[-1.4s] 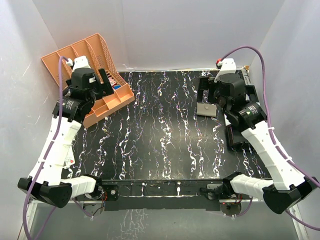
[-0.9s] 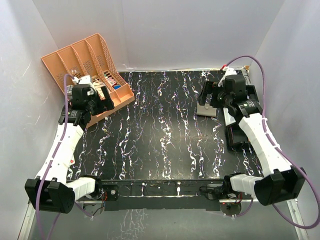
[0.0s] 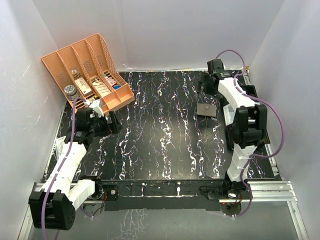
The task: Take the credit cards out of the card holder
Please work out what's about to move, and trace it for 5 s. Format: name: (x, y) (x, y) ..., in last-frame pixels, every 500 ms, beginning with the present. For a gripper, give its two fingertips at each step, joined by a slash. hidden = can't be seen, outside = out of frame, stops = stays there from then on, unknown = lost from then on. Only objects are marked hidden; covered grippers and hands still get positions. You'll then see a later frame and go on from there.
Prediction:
grey card holder: (206, 110) (201, 121) (195, 132) (193, 137) (191, 138) (187, 138) (185, 138) (172, 142) (160, 145) (160, 144) (156, 148)
robot's left gripper: (107, 129)/(122, 126) (106, 128)/(122, 125) (105, 129)/(121, 126) (106, 129)/(122, 126) (111, 127)/(126, 125) (118, 133)/(130, 128) (116, 132)/(128, 126) (122, 134)/(131, 128) (127, 139)/(136, 134) (139, 140)/(149, 137) (149, 149)/(153, 148)
robot's right gripper: (199, 93)/(214, 97) (199, 102)/(213, 104) (190, 120)/(204, 123) (187, 118)/(201, 119) (186, 137)/(200, 140) (166, 141)/(179, 142) (181, 131)/(195, 131) (172, 141)/(181, 142) (157, 150)/(169, 150) (163, 139)/(174, 142) (156, 142)/(163, 143)

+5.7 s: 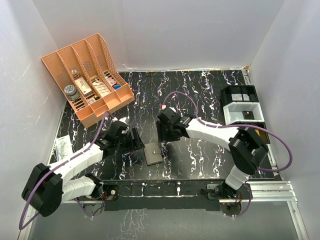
grey card holder: (153, 154) (153, 154) (153, 153) (153, 152) (152, 152) (151, 152) (151, 152) (151, 152) (152, 155) (155, 158) (157, 159)
robot's left gripper: (133, 149)/(144, 146) (123, 147)/(139, 141) (122, 147)/(137, 141) (132, 148)/(142, 145) (140, 153)/(147, 151) (143, 153)/(147, 152) (143, 153)/(147, 152) (142, 153)/(147, 152) (143, 153)/(148, 152) (143, 161)/(148, 160) (142, 156)/(148, 155)
robot's right gripper: (159, 142)/(168, 141) (151, 149)/(159, 147) (153, 152)/(160, 150) (154, 151)/(158, 151) (153, 151)/(156, 150) (153, 150)/(156, 150) (158, 148)/(163, 148) (161, 148)/(165, 148) (165, 155)/(166, 155) (171, 159)/(174, 159) (175, 148)/(183, 148)

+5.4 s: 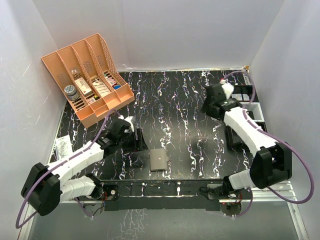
black and white three-compartment tray: (243, 116) (243, 115) (243, 114) (242, 112) (239, 111) (228, 113) (213, 116) (190, 120) (174, 121) (167, 125) (166, 125)
robot's left gripper: (137, 150)/(147, 148) (131, 148)/(144, 145) (129, 148)/(144, 145) (129, 148)/(143, 146) (128, 149)/(143, 147) (129, 150)/(144, 147) (131, 151)/(146, 148) (131, 150)/(146, 148) (128, 150)/(143, 147) (124, 148)/(139, 144) (123, 138)/(136, 134)
robot's right gripper: (204, 111)/(213, 115) (232, 112)/(242, 120) (236, 115)/(244, 123) (238, 117)/(242, 122) (236, 116)/(240, 121) (231, 120)/(234, 123) (219, 123)/(223, 126) (198, 125)/(202, 127) (181, 125)/(186, 126) (175, 126)/(182, 126) (163, 119)/(169, 119)

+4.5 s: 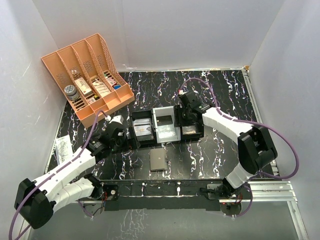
robot's left gripper: (124, 148)/(139, 144) (122, 138)/(136, 133) (127, 131)/(135, 127) (129, 131)/(133, 129) (131, 132)/(134, 130) (132, 132)/(134, 131) (132, 131)/(135, 131) (132, 132)/(135, 131) (127, 132)/(136, 128) (133, 142)/(144, 140) (137, 151)/(149, 150)
robot's right gripper: (175, 126)/(182, 125) (161, 120)/(167, 119) (143, 131)/(146, 130) (140, 134)/(143, 133) (142, 136)/(144, 136) (141, 132)/(144, 132) (141, 130)/(143, 130) (139, 127)/(142, 127) (141, 122)/(148, 122) (162, 148)/(175, 149) (164, 154)/(171, 155)

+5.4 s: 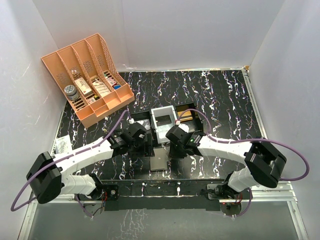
grey card holder: (158, 160) (158, 159) (158, 158) (156, 158) (150, 161) (153, 161) (160, 162) (160, 161) (160, 161) (162, 161) (163, 161)
robot's left gripper: (141, 155)/(154, 155) (149, 158)/(165, 159) (149, 157)/(161, 158) (149, 156)/(151, 156) (142, 164)/(143, 164) (142, 164)/(142, 164) (144, 163)/(145, 163) (146, 161)/(147, 161) (146, 162)/(147, 162) (139, 161)/(150, 161) (138, 149)/(147, 148)
robot's right gripper: (169, 156)/(172, 156) (170, 155)/(171, 155) (169, 156)/(170, 156) (170, 153)/(171, 154) (154, 151)/(155, 151) (173, 150)/(175, 150) (180, 154)/(185, 156) (162, 143)/(168, 144) (156, 158)/(160, 158) (162, 162)/(166, 163) (161, 161)/(166, 162)

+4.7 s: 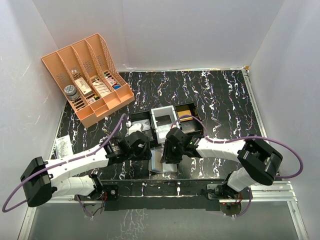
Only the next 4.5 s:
robot's left gripper: (140, 155)/(150, 154) (138, 148)/(147, 147) (139, 143)/(147, 142) (137, 140)/(147, 139) (143, 148)/(151, 148) (149, 162)/(154, 162) (146, 167)/(149, 167) (146, 168)/(148, 168) (146, 167)/(148, 167) (148, 159)/(155, 158)

